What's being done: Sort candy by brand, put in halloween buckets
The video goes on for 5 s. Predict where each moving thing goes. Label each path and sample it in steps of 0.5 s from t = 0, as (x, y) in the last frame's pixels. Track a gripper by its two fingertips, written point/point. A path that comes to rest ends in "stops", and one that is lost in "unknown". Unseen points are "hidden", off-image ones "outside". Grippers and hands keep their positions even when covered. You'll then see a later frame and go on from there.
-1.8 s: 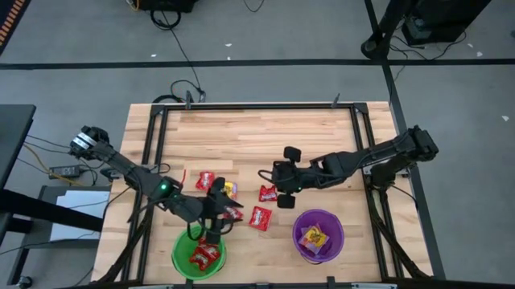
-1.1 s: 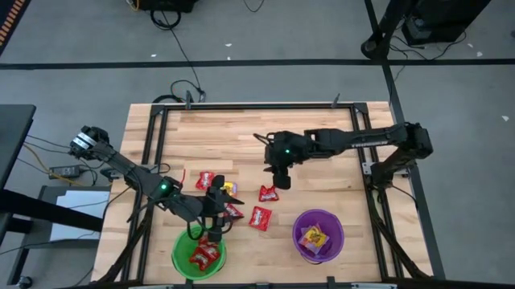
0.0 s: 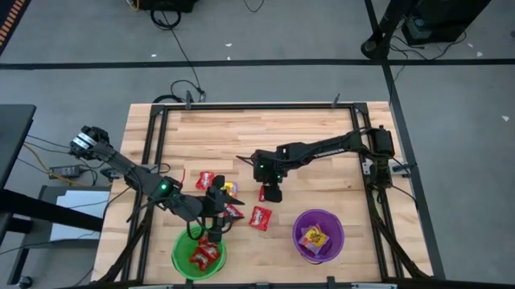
red candy packet: (268, 193) (268, 193) (267, 193) (266, 192) (271, 189) (285, 185) (302, 193) (315, 203) (289, 226) (253, 251) (228, 247)
robot's left gripper: (244, 204)/(244, 217) (244, 204)/(244, 217) (244, 205)/(244, 218) (244, 205)/(244, 218) (245, 201)/(245, 214) (245, 190)/(246, 203) (245, 171)/(248, 183) (243, 171)/(246, 182) (228, 162)/(231, 173) (225, 162)/(228, 173) (226, 169)/(228, 181)
robot's right gripper: (263, 194)/(263, 185) (261, 192)/(262, 180) (263, 194)/(263, 184) (262, 190)/(262, 189) (261, 186)/(261, 185) (282, 180)/(282, 180) (303, 183)/(303, 183) (319, 200)/(320, 200) (288, 216)/(288, 216) (246, 249)/(246, 249) (222, 244)/(221, 244)

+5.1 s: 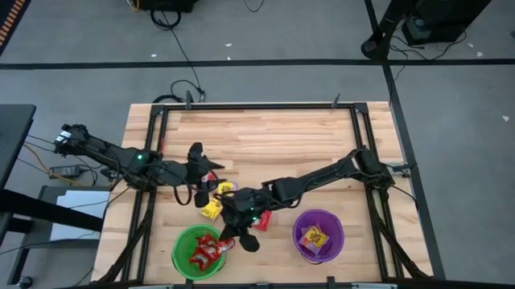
red candy packet: (223, 245) (218, 250) (214, 247) (215, 251) (216, 259) (209, 257) stops
robot's left gripper: (225, 167)/(227, 179) (211, 144)/(216, 155) (210, 143)/(215, 154) (209, 142)/(215, 153) (210, 142)/(216, 152) (211, 151)/(216, 162) (209, 152)/(213, 163) (207, 149)/(212, 159) (227, 161)/(228, 172) (226, 143)/(228, 153) (221, 137)/(223, 146)
robot's right gripper: (220, 242)/(220, 242) (216, 247)/(216, 247) (210, 243)/(209, 243) (209, 247)/(208, 247) (211, 248)/(207, 242) (229, 248)/(226, 242) (266, 187)/(266, 180) (300, 140)/(302, 133) (329, 129)/(332, 123) (346, 128)/(349, 123) (351, 124)/(355, 120)

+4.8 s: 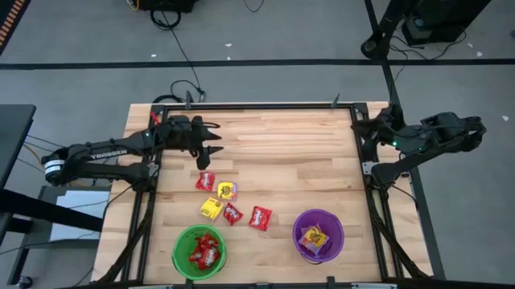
robot's left gripper: (222, 138)/(224, 148) (219, 129)/(222, 138) (216, 130)/(220, 138) (217, 155)/(219, 162) (229, 154)/(231, 161) (232, 158)/(233, 166) (231, 164)/(232, 171) (230, 169)/(231, 177) (230, 166)/(232, 181) (230, 179)/(233, 190) (228, 186)/(230, 192)
robot's right gripper: (350, 127)/(353, 123) (354, 118)/(358, 114) (351, 124)/(354, 120) (346, 128)/(349, 123) (345, 129)/(348, 124) (338, 134)/(341, 129) (328, 141)/(330, 136) stops

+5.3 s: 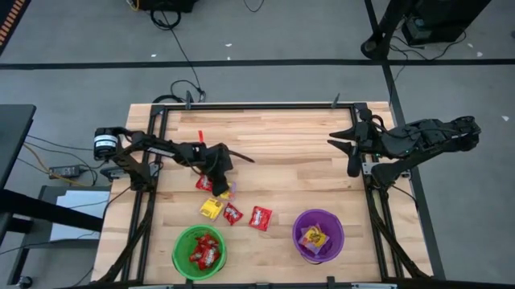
yellow and purple candy packet: (226, 190) (248, 191) (270, 191) (296, 206) (306, 222) (311, 233) (311, 239) stops
robot's left gripper: (228, 187)/(228, 189) (244, 180)/(245, 181) (271, 185)/(271, 185) (297, 203)/(297, 203) (306, 226)/(306, 226) (312, 224)/(311, 225) (314, 218)/(306, 230) (259, 185)/(256, 194) (229, 173)/(229, 183) (207, 171)/(210, 180) (203, 171)/(208, 180)
robot's right gripper: (327, 141)/(329, 135) (328, 139)/(330, 133) (332, 125)/(335, 120) (332, 118)/(336, 113) (333, 118)/(336, 112) (332, 119)/(335, 114) (332, 119)/(335, 114) (332, 125)/(334, 120) stops

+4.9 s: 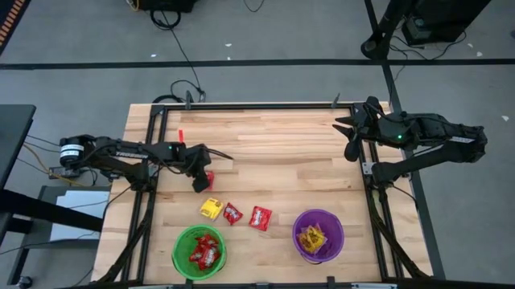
red candy packet: (205, 181) (211, 184) (212, 184) (211, 182) (211, 178) (215, 177) (212, 201) (206, 233) (202, 251) stops
robot's left gripper: (203, 171)/(207, 180) (208, 174)/(211, 179) (211, 177)/(212, 178) (208, 174)/(213, 185) (208, 171)/(213, 180) (212, 175)/(214, 178) (233, 179)/(233, 181) (217, 227)/(216, 229) (204, 249)/(203, 252) (202, 244)/(201, 251) (217, 225)/(216, 233)
robot's right gripper: (332, 126)/(335, 120) (332, 126)/(335, 120) (331, 127)/(334, 121) (326, 133)/(328, 127) (325, 133)/(327, 128) stops

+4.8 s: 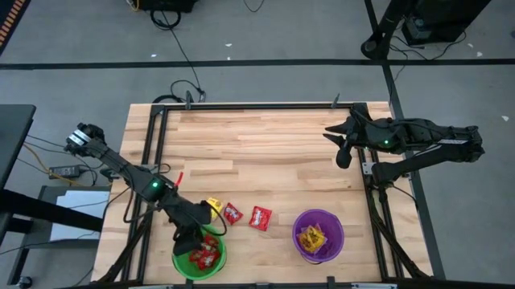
robot's left gripper: (204, 242)/(203, 249) (231, 191)/(232, 199) (226, 176)/(229, 183) (210, 185)/(213, 192) (237, 178)/(239, 185) (255, 163)/(257, 171) (260, 181)/(261, 189) (256, 200)/(256, 207) (255, 206)/(255, 212) (258, 205)/(258, 211) (256, 214)/(256, 218)
robot's right gripper: (323, 135)/(325, 130) (321, 136)/(323, 130) (322, 135)/(324, 129) (329, 137)/(331, 131) (325, 140)/(326, 135) (319, 147)/(320, 141) (314, 148)/(315, 142) (314, 148)/(315, 142) (314, 148)/(315, 142) (314, 149)/(315, 142) (315, 153)/(315, 146)

